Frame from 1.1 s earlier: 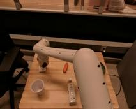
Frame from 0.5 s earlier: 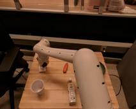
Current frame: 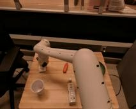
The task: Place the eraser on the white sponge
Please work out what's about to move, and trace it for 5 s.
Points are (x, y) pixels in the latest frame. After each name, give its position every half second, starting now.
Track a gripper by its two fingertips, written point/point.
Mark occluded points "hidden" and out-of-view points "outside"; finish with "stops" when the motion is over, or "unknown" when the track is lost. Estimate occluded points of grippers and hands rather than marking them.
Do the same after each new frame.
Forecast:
robot's right gripper: (46, 64)/(44, 66) (46, 64)/(43, 66) (46, 64)/(43, 66) (47, 63)/(42, 66) (47, 63)/(43, 66) (48, 63)/(42, 66) (48, 62)/(42, 66) (47, 63)/(43, 65) (47, 62)/(43, 65) (48, 62)/(42, 65) (48, 61)/(41, 65)

